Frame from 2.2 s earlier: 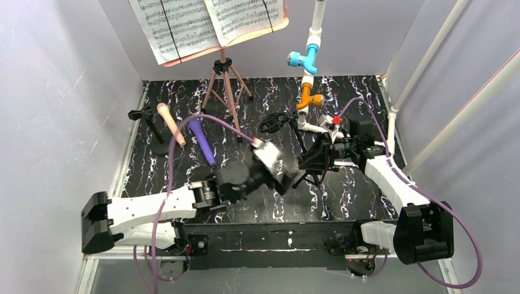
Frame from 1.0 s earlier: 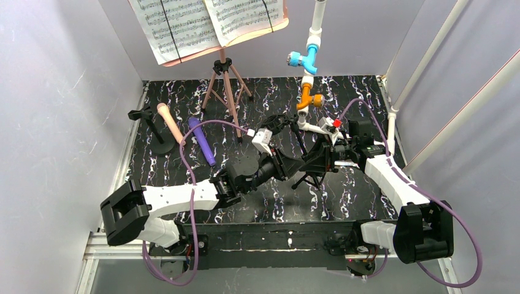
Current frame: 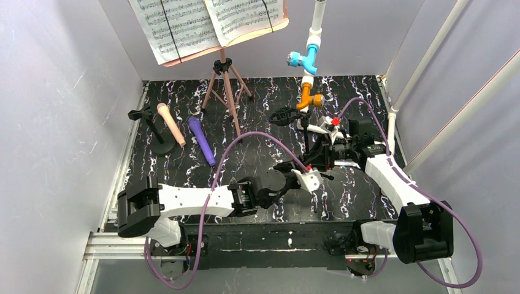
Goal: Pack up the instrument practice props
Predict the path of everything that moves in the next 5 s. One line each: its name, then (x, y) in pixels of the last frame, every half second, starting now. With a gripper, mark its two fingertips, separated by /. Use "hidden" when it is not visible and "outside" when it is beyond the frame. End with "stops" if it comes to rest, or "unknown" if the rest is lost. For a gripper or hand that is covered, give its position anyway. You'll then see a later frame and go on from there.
left gripper: (311, 171)/(305, 165) (303, 176)/(304, 166) (296, 179)/(304, 167) (301, 169)/(305, 162) (304, 164)/(306, 160) (303, 164)/(306, 160) (295, 172)/(303, 162) (287, 180)/(300, 163) (290, 176)/(302, 163) (300, 168)/(306, 160) (303, 164)/(306, 160)

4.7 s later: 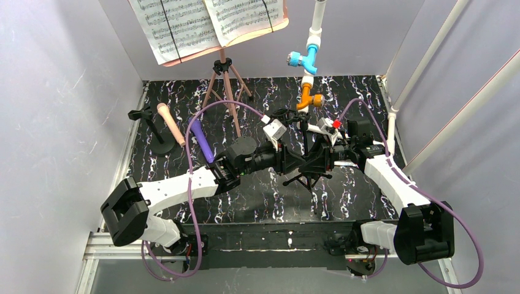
left gripper: (304, 165)/(307, 159) (302, 164)/(305, 157) (297, 164)/(301, 147) (294, 165)/(299, 151) (301, 166)/(302, 156) (307, 166)/(305, 160) (302, 166)/(303, 158) (298, 166)/(301, 156) (299, 163)/(304, 151) (301, 167)/(310, 153) (303, 164)/(313, 150)

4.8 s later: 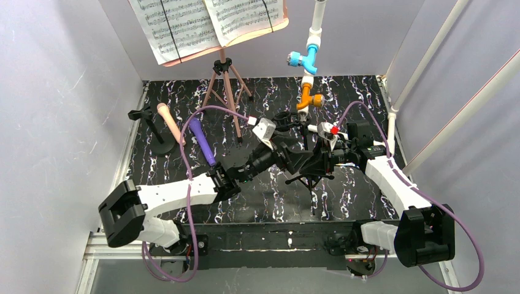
black tripod microphone stand with shock mount: (301, 147) (301, 147) (301, 146) (301, 152) (264, 152) (209, 149) (172, 157) (154, 160) stops
left gripper: (301, 170)/(313, 153) (305, 157)/(313, 147) (307, 147)/(312, 141) (305, 155)/(310, 149) (270, 159)/(275, 153) (217, 161)/(223, 157) (182, 162)/(188, 158) (170, 164)/(180, 157) (184, 172)/(194, 158) (201, 178)/(212, 160) (211, 131)/(227, 110)
right gripper: (301, 165)/(301, 172) (300, 164)/(300, 172) (300, 163)/(300, 171) (302, 160)/(302, 176) (302, 159)/(304, 177) (302, 158)/(305, 178) stops

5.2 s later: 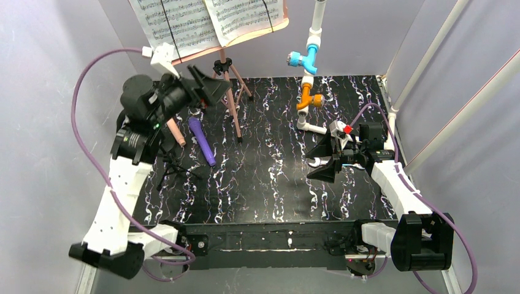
white sheet of music: (246, 14) (246, 14) (246, 14) (246, 14) (246, 13) (228, 17) (221, 43) (250, 116) (252, 152) (270, 154) (271, 168)
yellow sheet of music: hidden (246, 16) (246, 16) (246, 16) (246, 16) (234, 19) (227, 19) (228, 23) stops
left gripper: (214, 105)/(232, 83) (227, 64)/(235, 46) (225, 55)/(232, 41) (223, 46)/(228, 37) (228, 41)/(232, 33) (209, 48)/(213, 40) (182, 76)/(186, 70) (214, 136)/(217, 130) (260, 166)/(259, 162) (266, 171)/(264, 167) (261, 191)/(259, 187)

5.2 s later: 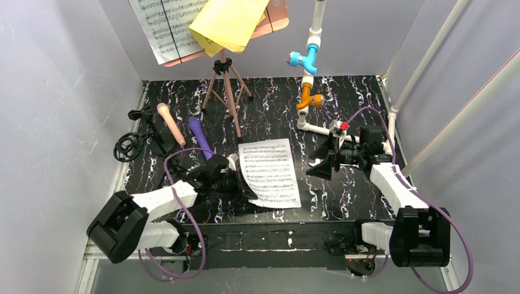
white sheet of music: (270, 173) (285, 180) (282, 178) (281, 181) (282, 185) (286, 174) (303, 157) (325, 138) (339, 118) (341, 116) (344, 116)
left gripper: (258, 199)/(256, 195) (266, 202)/(265, 196) (255, 201)/(258, 195) (248, 201)/(252, 195) (246, 201)/(251, 195) (247, 204)/(263, 186) (240, 207)/(258, 183) (229, 208)/(243, 185) (227, 208)/(240, 184) stops
right gripper: (309, 157)/(305, 173) (303, 163)/(298, 178) (303, 152)/(303, 174) (304, 142)/(304, 166) (307, 149)/(301, 166) (308, 152)/(305, 159) (320, 136)/(319, 140) (335, 115)/(333, 118) (342, 96)/(339, 99) (331, 93)/(329, 97) (330, 91)/(328, 98)

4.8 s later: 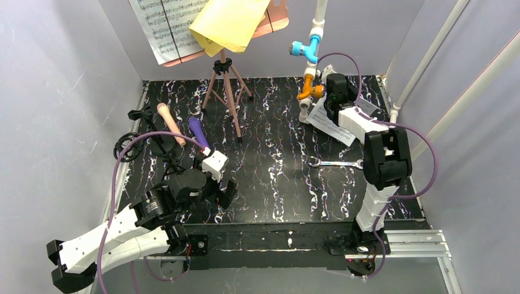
yellow sheet of music: (228, 23) (228, 23) (228, 23) (228, 23) (228, 23) (229, 22) (231, 21) (229, 20) (203, 43) (229, 121) (260, 157)
left gripper: (225, 207)/(236, 184) (224, 207)/(239, 187) (226, 196)/(248, 174) (237, 155)/(218, 112) (214, 107)/(193, 71) (184, 66)/(177, 47) (187, 50)/(180, 31) (193, 43)/(208, 23) (161, 50)/(168, 38) (196, 117)/(203, 111) (236, 154)/(237, 150)
right gripper: (330, 94)/(327, 99) (331, 85)/(330, 98) (324, 116)/(319, 130) (317, 148)/(314, 163) (314, 159)/(310, 175) (313, 160)/(309, 176) (313, 160)/(309, 176) (313, 160)/(309, 176) (313, 161)/(309, 177) (311, 165)/(311, 186) (309, 157)/(310, 182)

